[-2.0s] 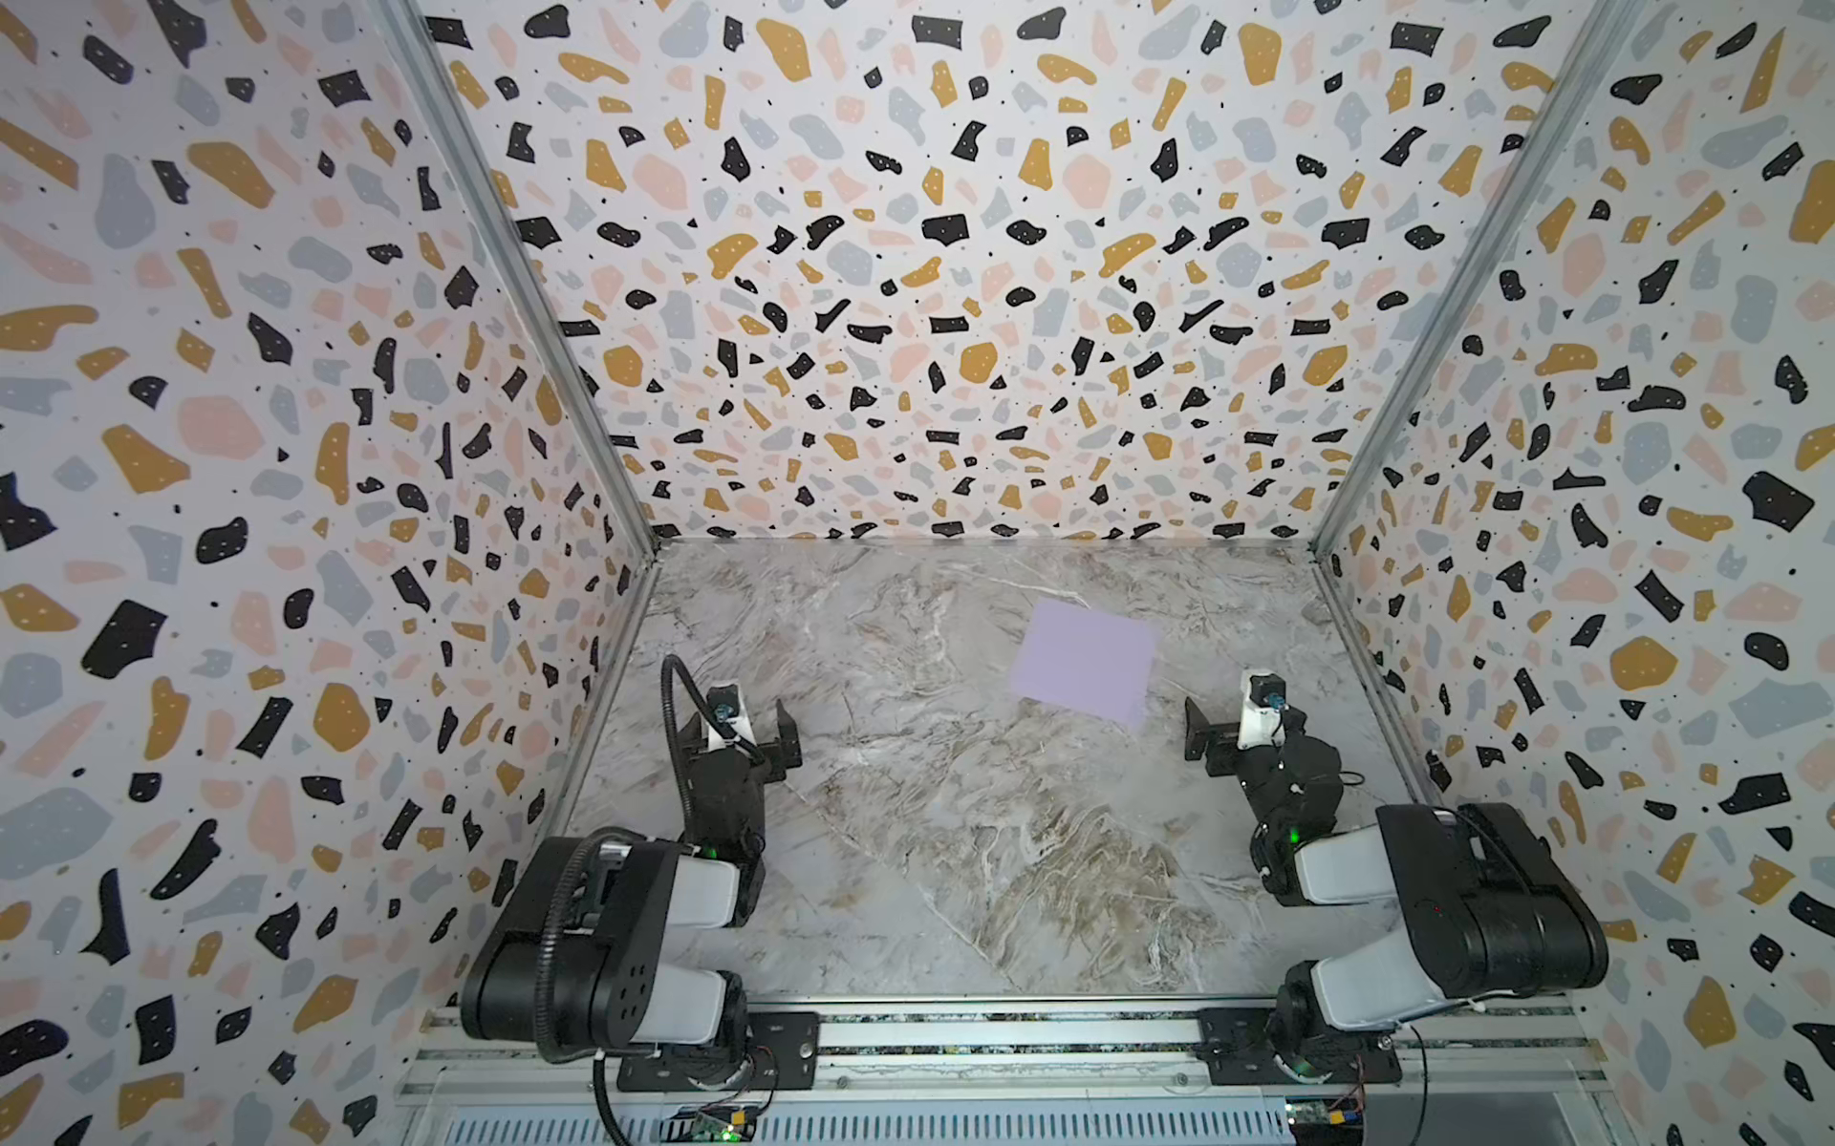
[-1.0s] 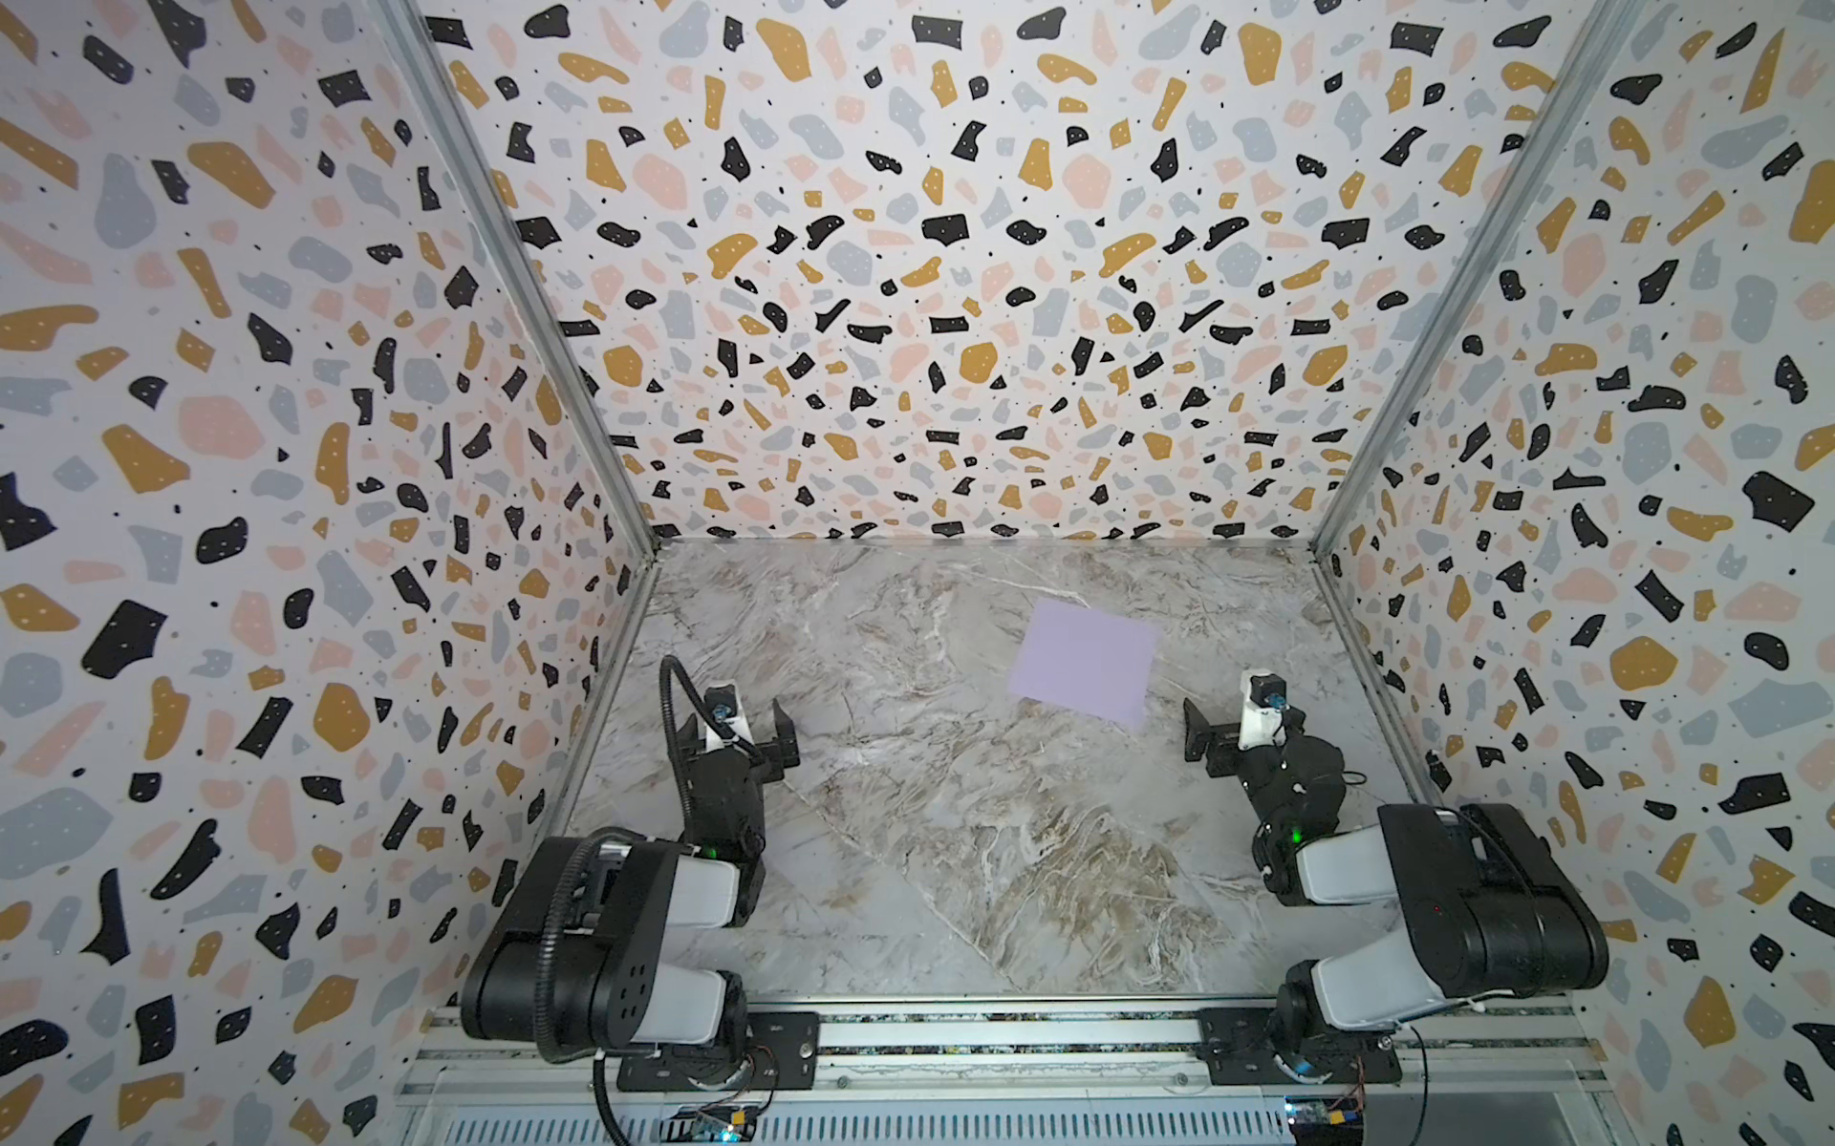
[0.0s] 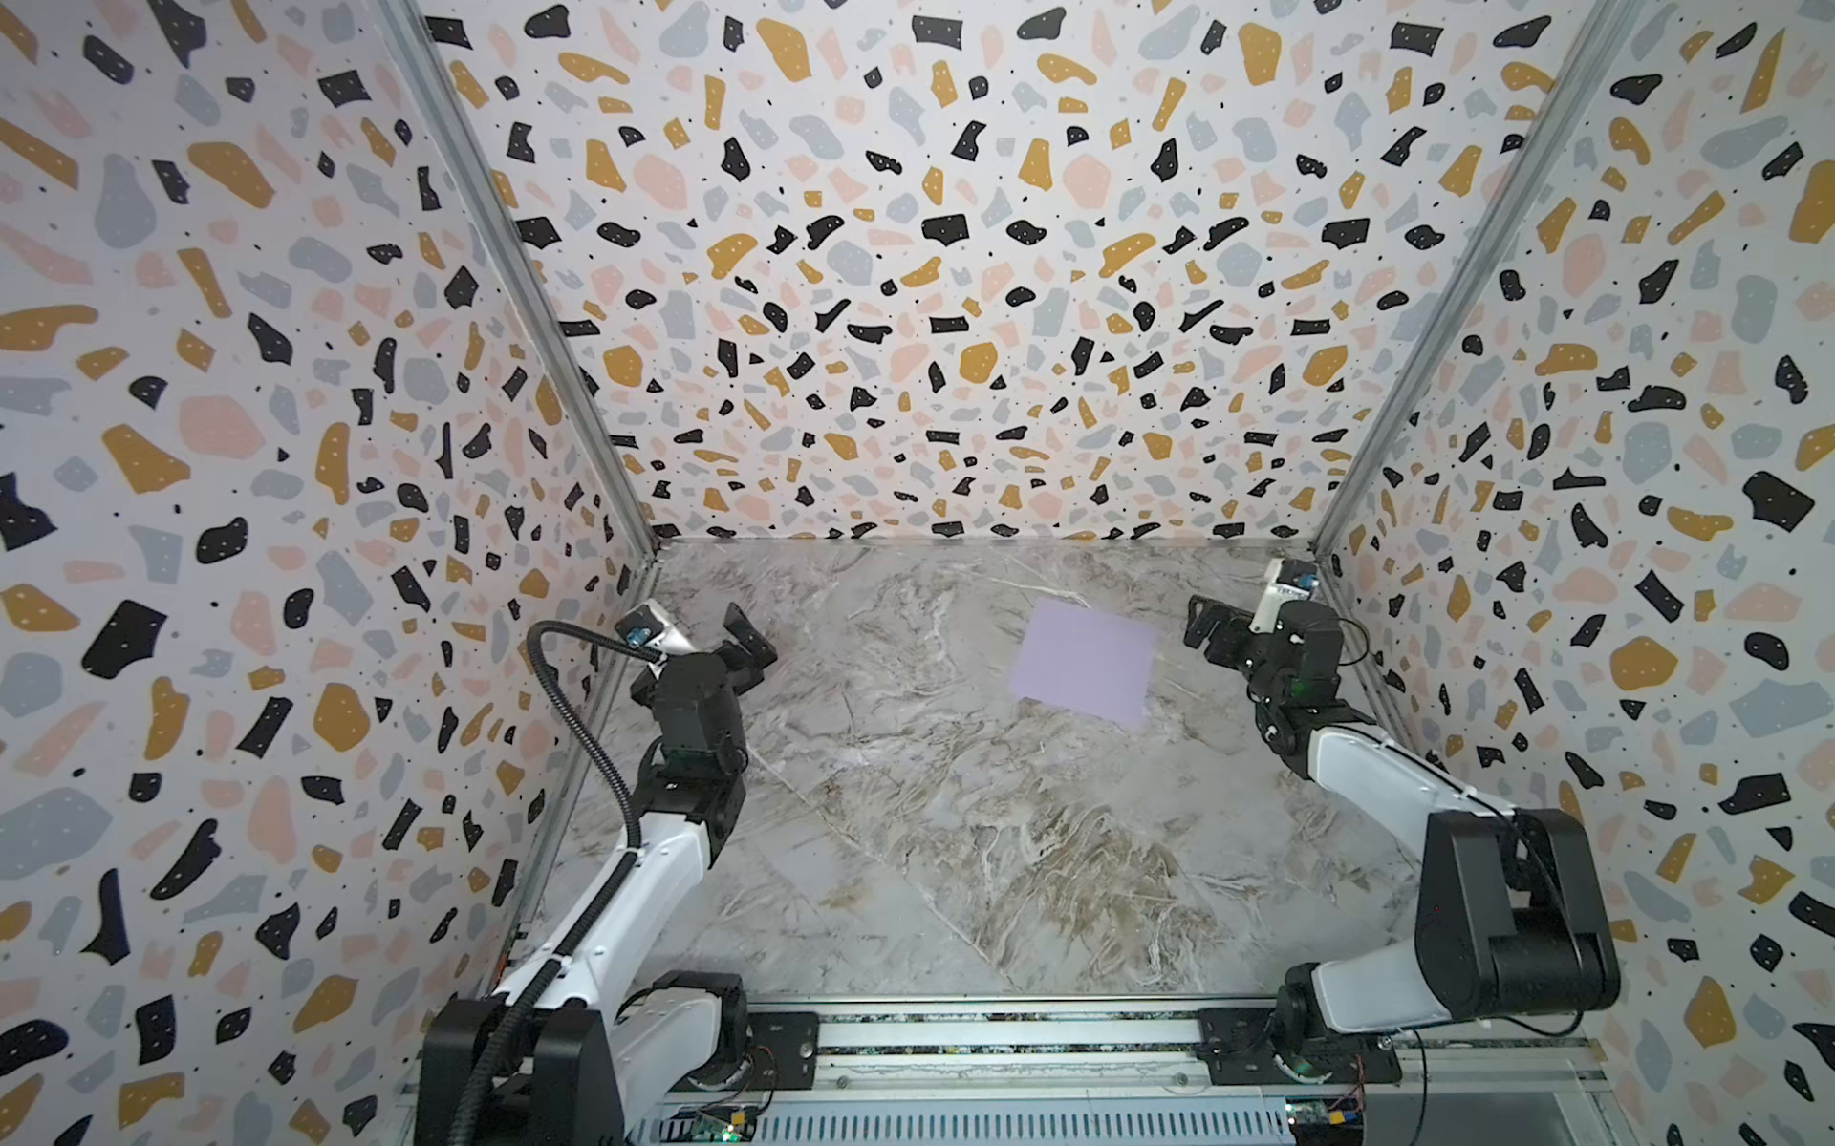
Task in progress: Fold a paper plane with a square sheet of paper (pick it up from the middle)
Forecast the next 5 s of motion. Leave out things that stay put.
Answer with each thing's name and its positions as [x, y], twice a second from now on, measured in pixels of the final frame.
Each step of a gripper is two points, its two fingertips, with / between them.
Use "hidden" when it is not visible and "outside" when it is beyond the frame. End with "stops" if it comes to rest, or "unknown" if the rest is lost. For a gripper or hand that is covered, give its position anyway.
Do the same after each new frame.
lavender paper sheet: [1084, 659] [1084, 659] [1081, 666] [1066, 712] [1052, 785] [1052, 785] [1052, 785] [1050, 783] [1045, 782] [1038, 776] [1038, 765]
robot's left gripper: [669, 645]/[736, 606] [744, 654]/[804, 627] [775, 662]/[833, 640] [807, 674]/[865, 655] [892, 715]/[950, 708] [1005, 766]/[1062, 769] [1020, 777]/[1069, 777] [1019, 782]/[1067, 780] [1020, 782]/[1066, 779] [1032, 785]/[1053, 784] [1028, 751]/[1039, 748]
robot's right gripper: [1193, 595]/[1253, 613] [1094, 635]/[1135, 646] [1061, 651]/[1099, 660] [1023, 732]/[1058, 729] [1025, 791]/[1058, 786] [1087, 772]/[1107, 777] [1090, 781]/[1108, 787] [1085, 781]/[1102, 787] [1077, 782]/[1092, 788] [1063, 788]/[1076, 794] [1084, 759]/[1100, 771]

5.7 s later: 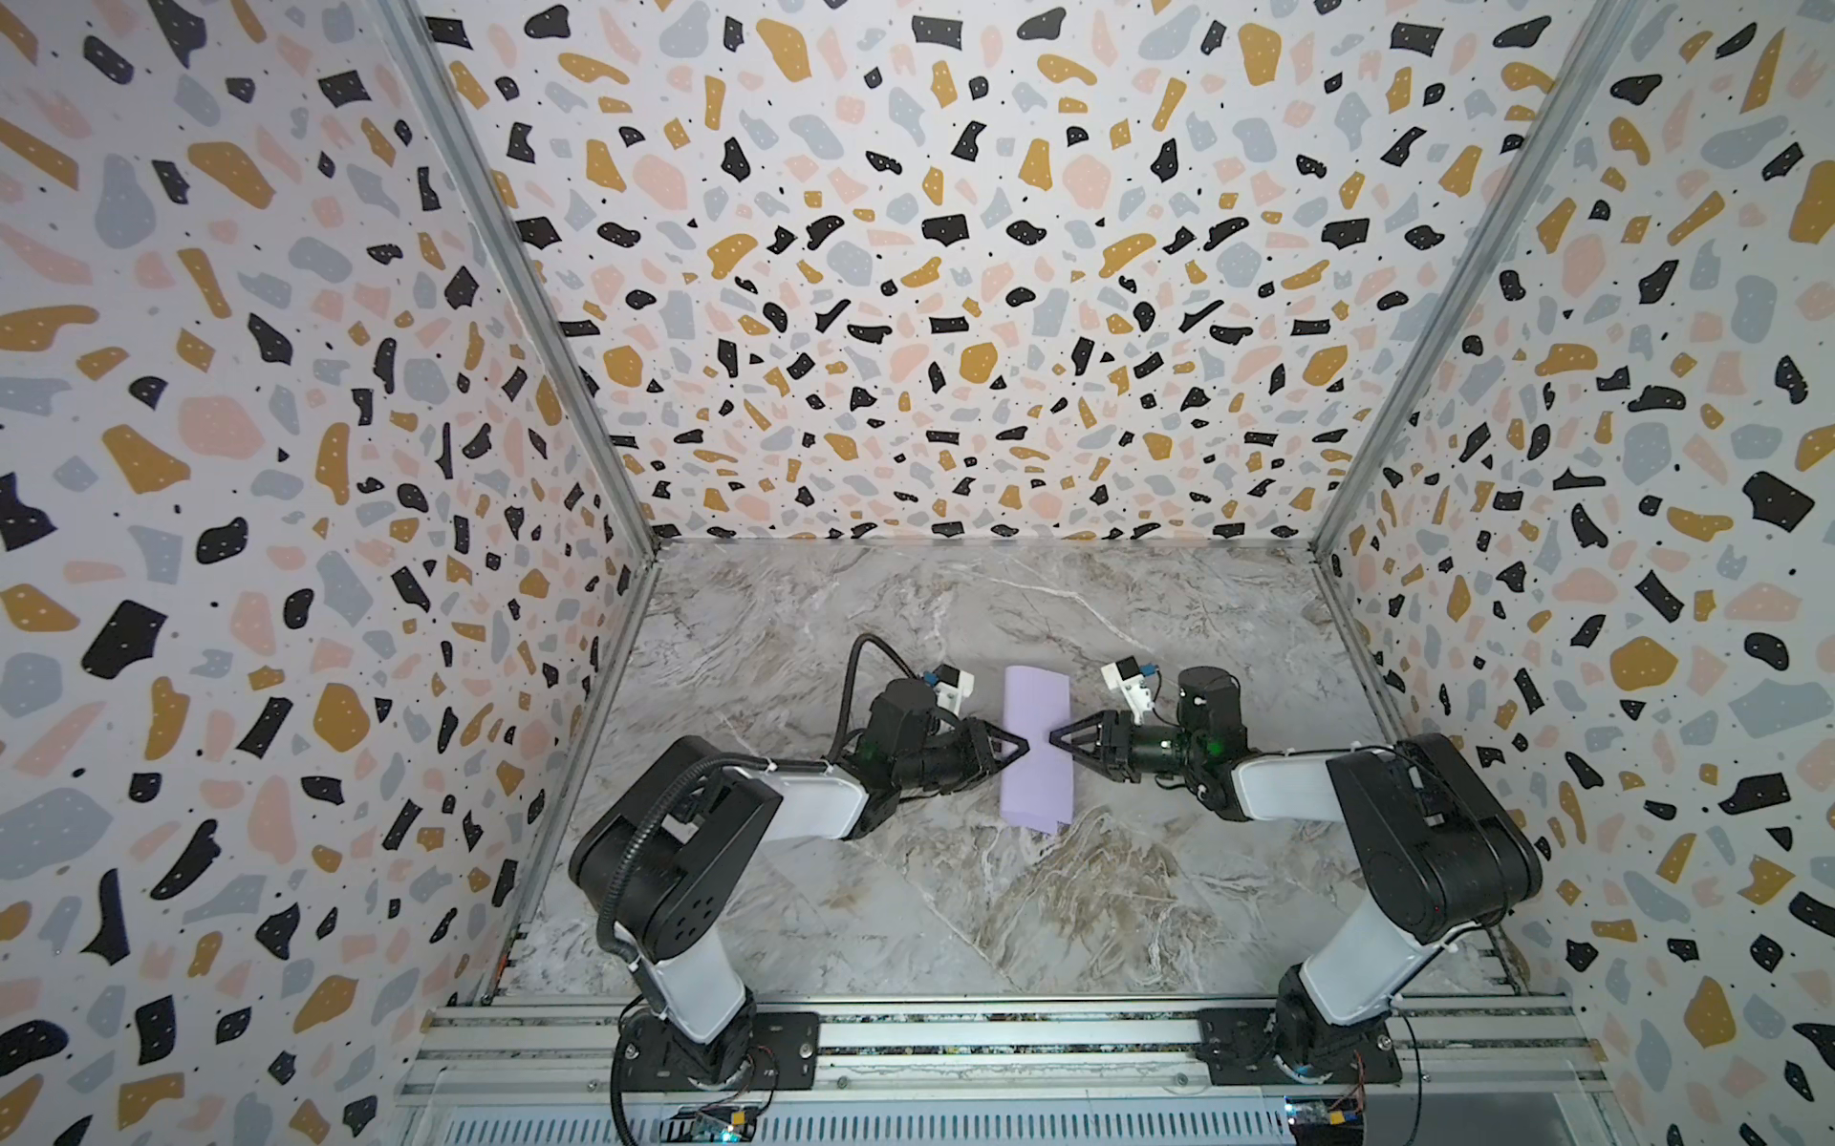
lavender paper sheet: [1038, 751] [1032, 756] [1014, 766] [1001, 776] stops
robot's left gripper: [1016, 752]/[1025, 748] [1006, 761]/[1016, 756] [974, 776]/[1006, 762] [949, 778]/[984, 769] [959, 776]/[990, 773] stops
robot's right gripper: [1053, 739]/[1061, 748] [1053, 749]/[1057, 753] [1043, 764]/[1043, 764] [1022, 774]/[1022, 774] [1023, 775]/[1023, 775] [1044, 744]/[1058, 754] [1064, 742]/[1088, 751] stops

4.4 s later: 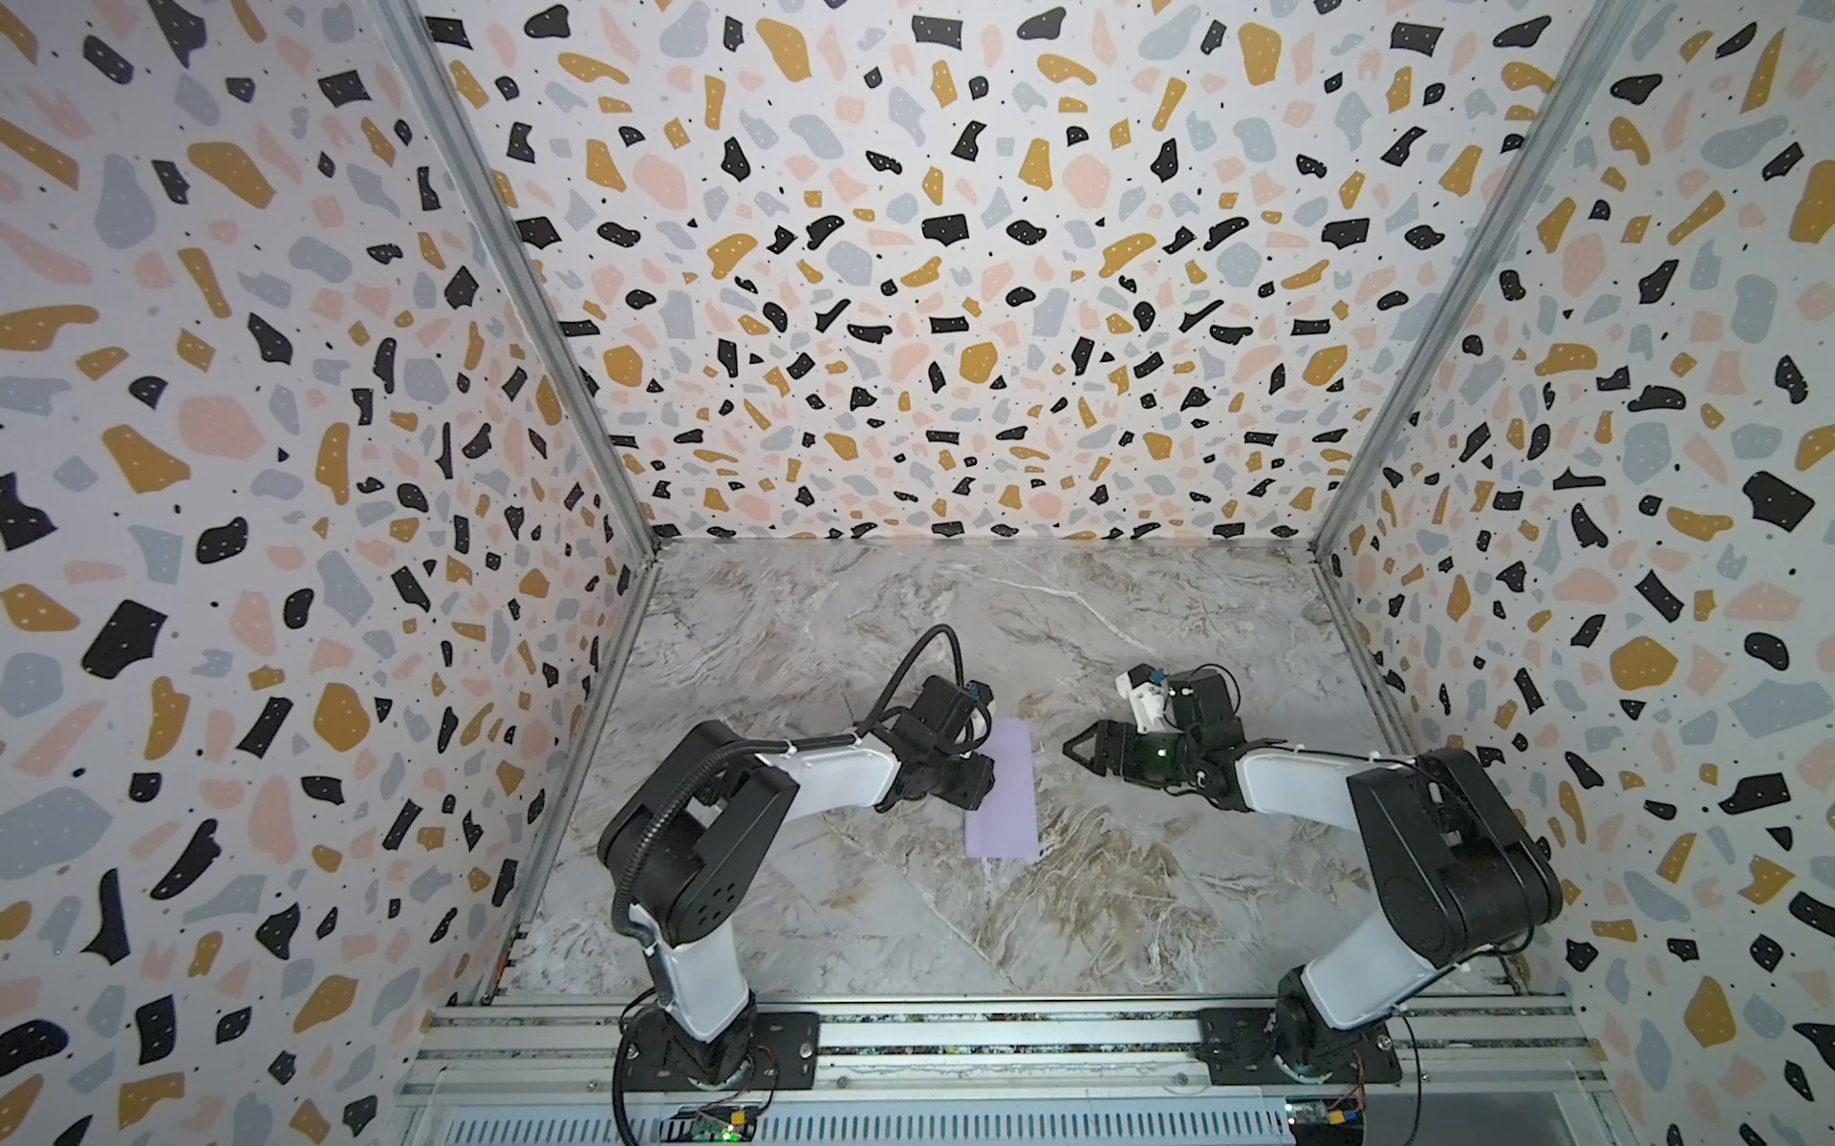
robot's right gripper: [1067, 745]/[1101, 756] [1066, 747]/[1100, 756] [1065, 748]/[1099, 758] [1054, 755]/[1085, 762] [1022, 774]/[1039, 775] [1013, 779]/[1018, 780] stops

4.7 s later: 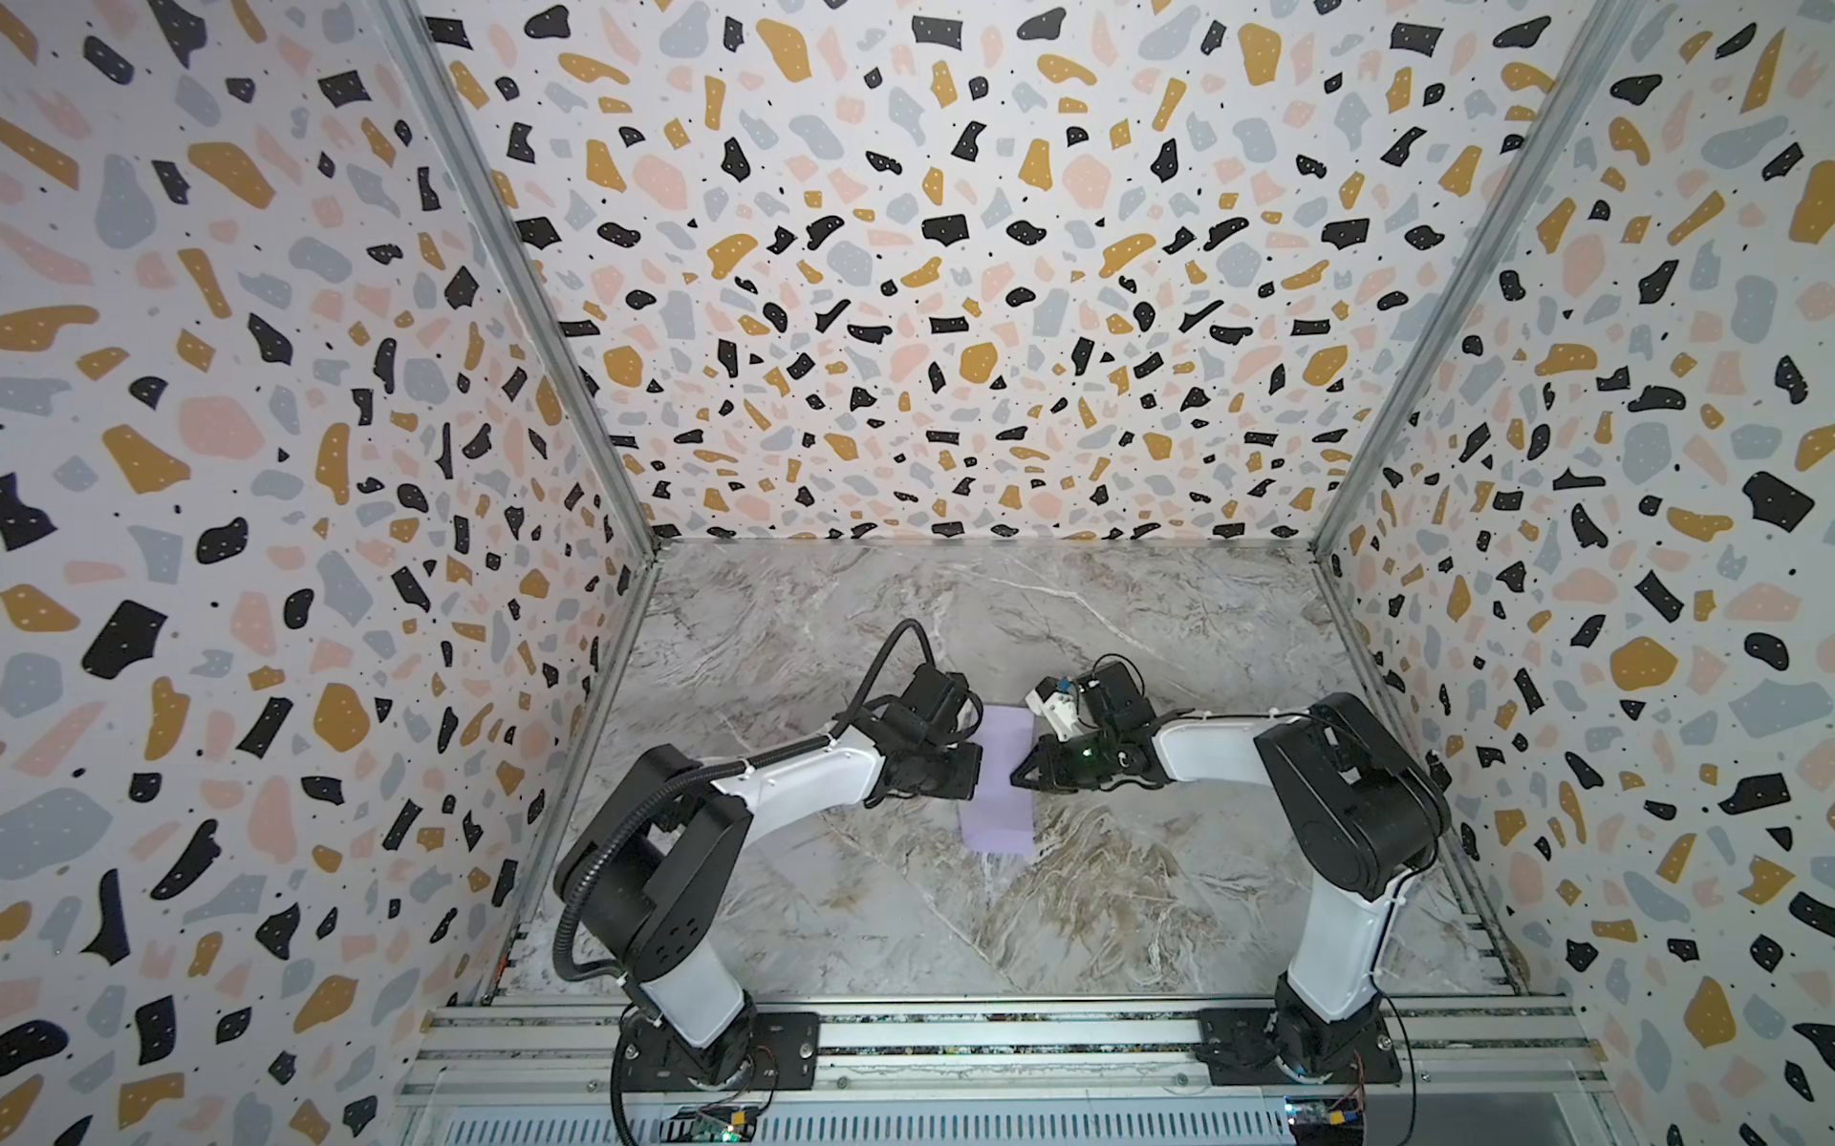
robot's left gripper: [969, 774]/[969, 774] [972, 794]/[972, 794] [952, 810]/[952, 810] [970, 821]/[970, 821] [956, 830]/[956, 830] [966, 832]/[966, 832] [965, 849]/[965, 849] [982, 780]/[982, 780] [973, 754]/[973, 754] stops

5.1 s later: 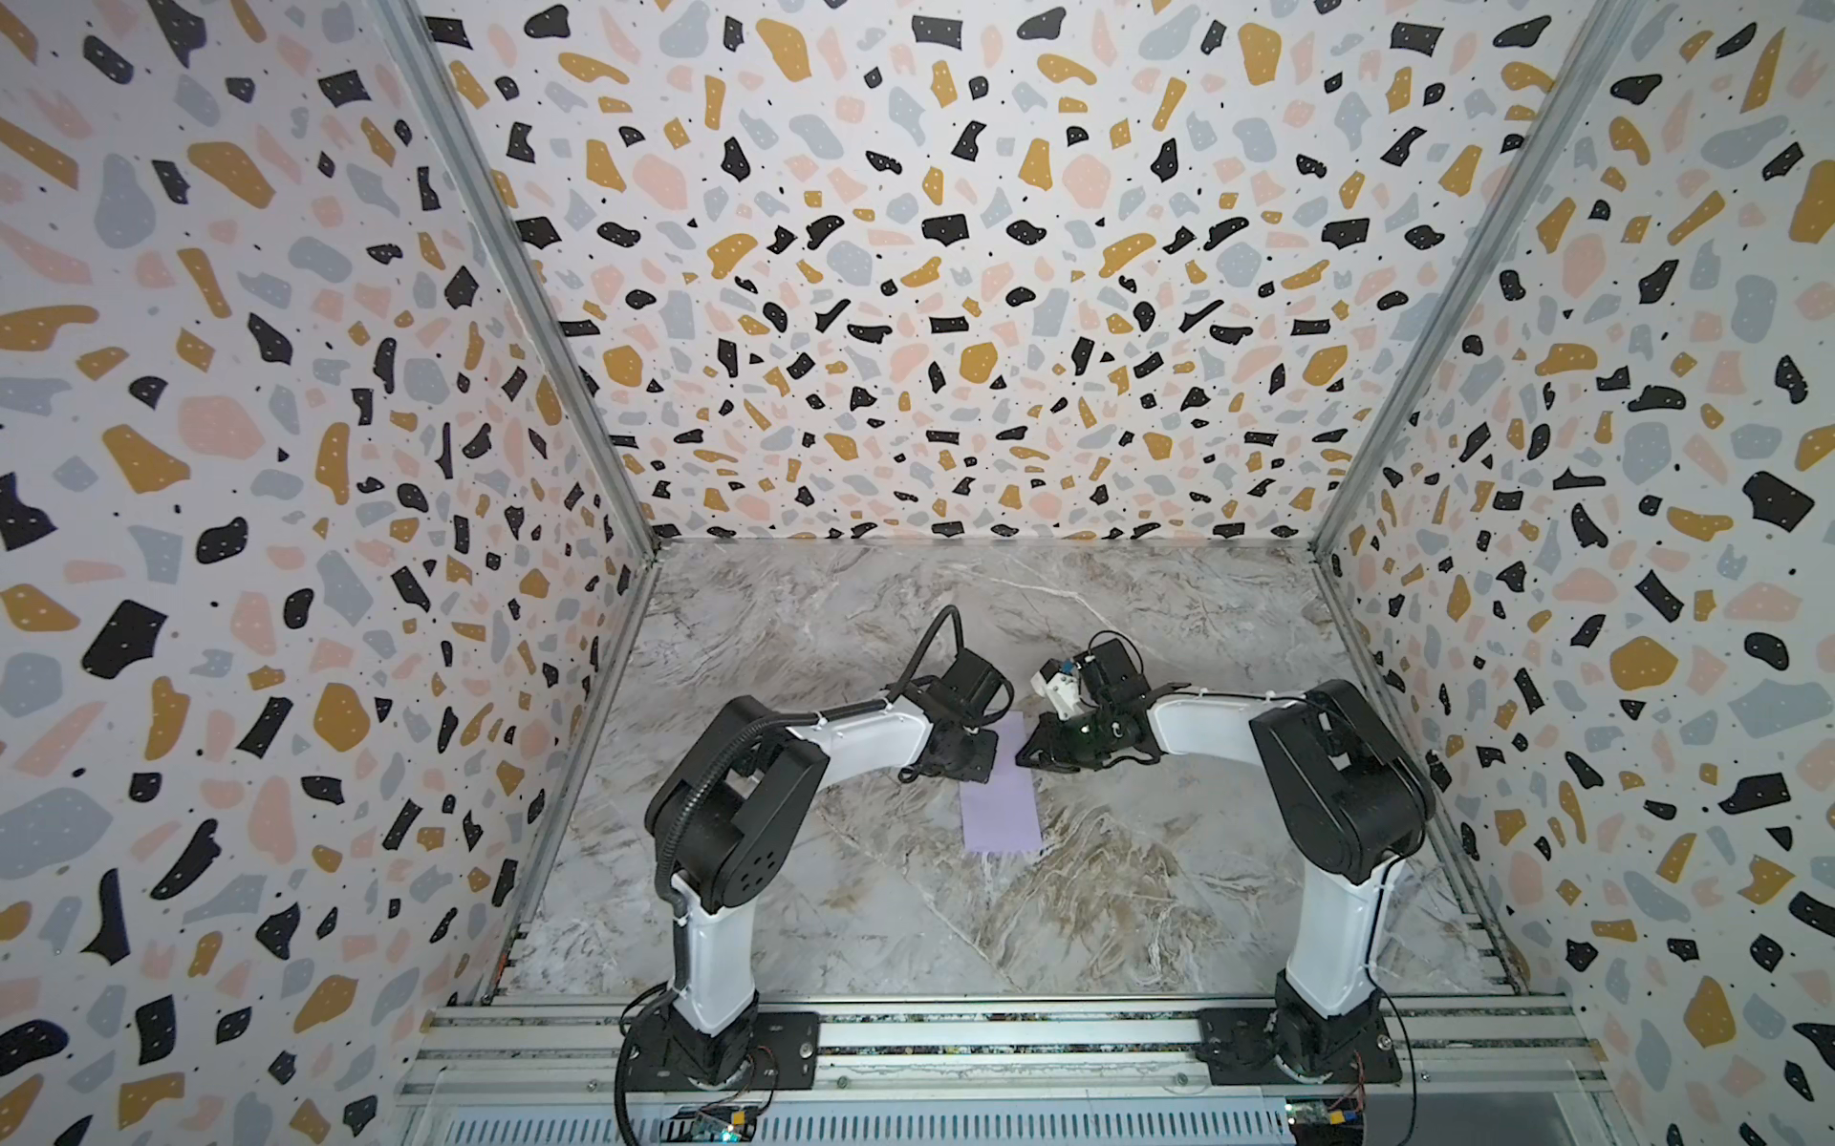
robot's left gripper: [968, 758]/[968, 758] [954, 754]/[954, 754] [972, 743]/[972, 743] [948, 723]/[948, 723] [963, 729]/[963, 729] [963, 713]/[963, 713] [955, 711]/[955, 711] [947, 690]/[947, 690] [970, 721]/[970, 721] [931, 712]/[931, 712] [862, 695]/[883, 691]
robot's right gripper: [1017, 758]/[1020, 759] [1020, 757]/[1023, 758] [1020, 757]/[1023, 758] [1020, 757]/[1023, 757] [1021, 756]/[1024, 757] [1021, 756]/[1024, 756] [1021, 756]/[1024, 756] [1021, 756]/[1024, 756] [1021, 756]/[1024, 756] [1018, 752]/[1021, 753] [991, 729]/[996, 727]

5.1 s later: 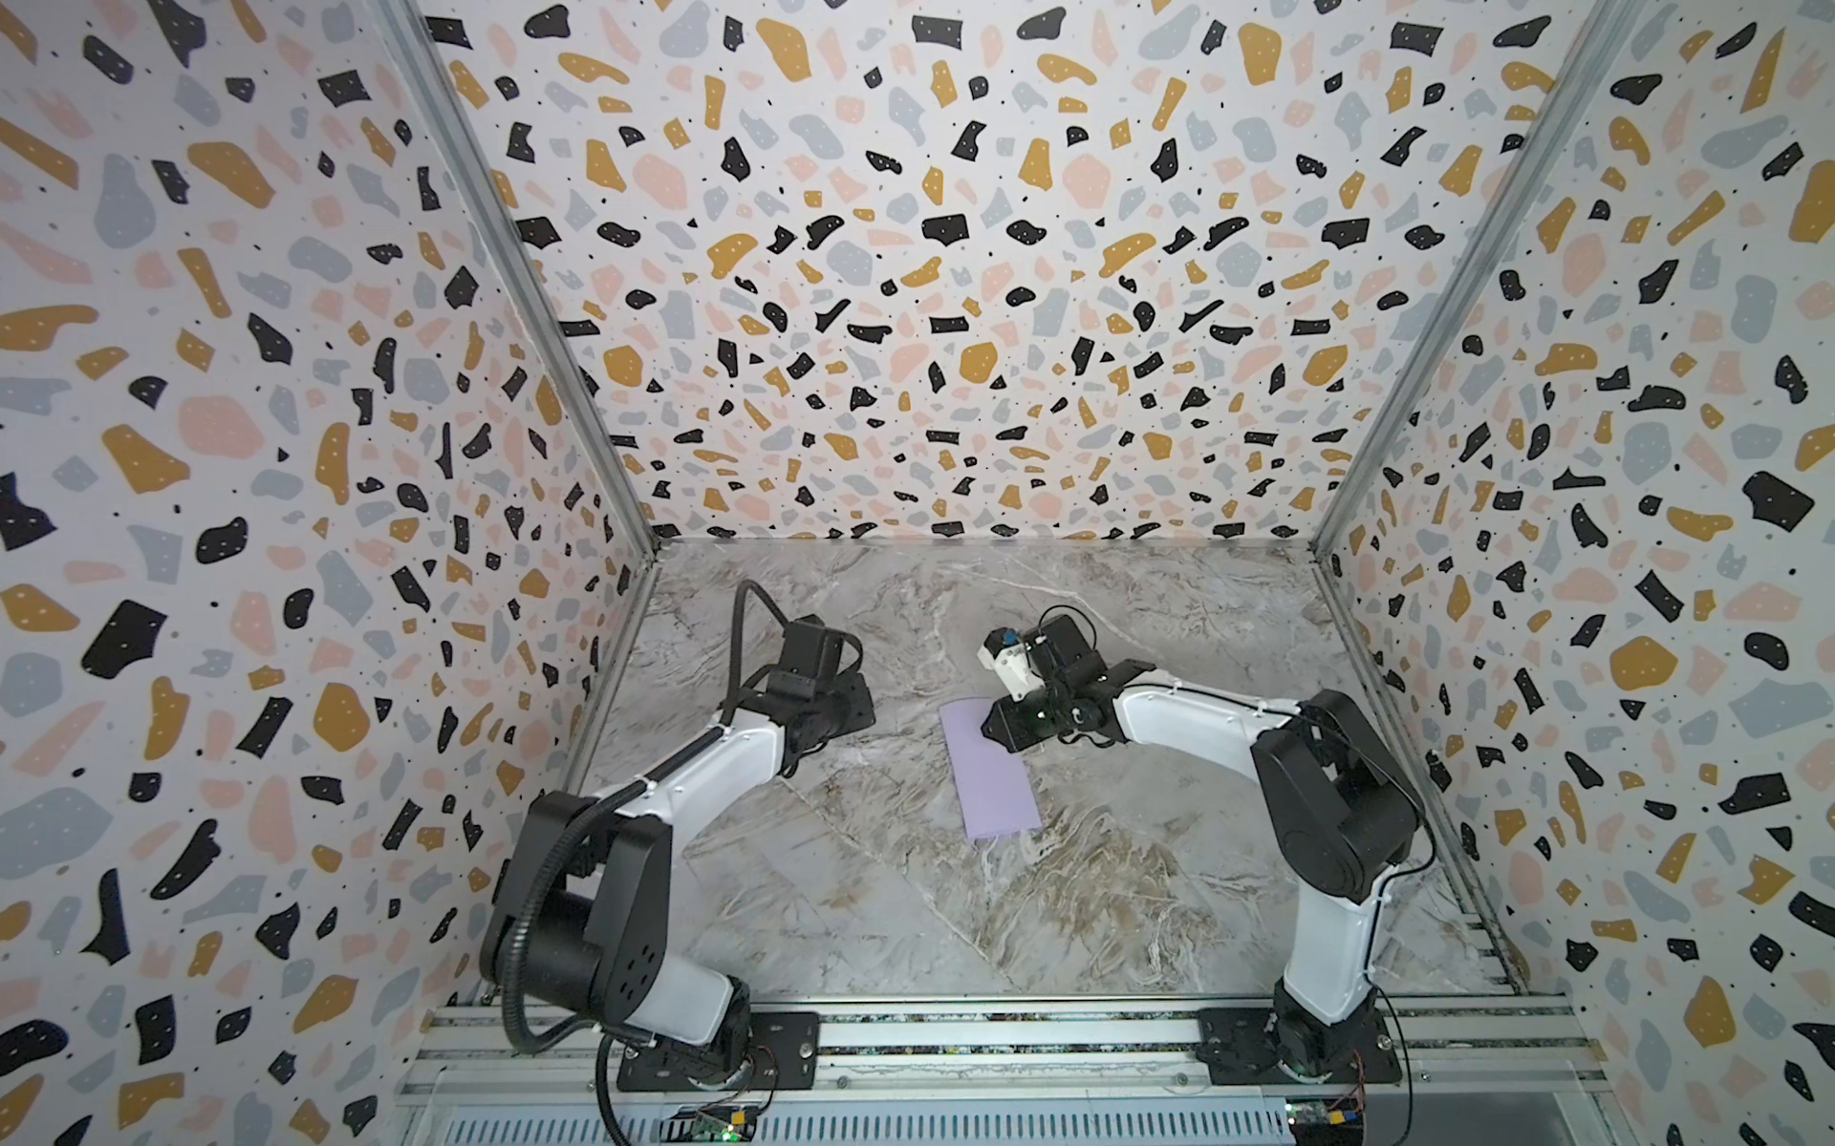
robot's left gripper: [844, 702]/[870, 694] [828, 705]/[865, 692] [907, 711]/[920, 707] [947, 728]/[947, 728] [948, 733]/[948, 733] [946, 733]/[946, 733] [946, 733]/[946, 733] [945, 733]/[945, 733] [945, 733]/[945, 733] [945, 703]/[957, 700] [957, 742]/[964, 740]
robot's right gripper: [981, 731]/[989, 728] [957, 782]/[963, 778] [966, 801]/[971, 796] [964, 802]/[969, 798] [963, 799]/[968, 796] [946, 780]/[949, 779] [944, 790]/[947, 790] [953, 813]/[956, 812] [959, 845]/[961, 844] [1019, 786]/[1036, 786] [1025, 809]/[1043, 815]

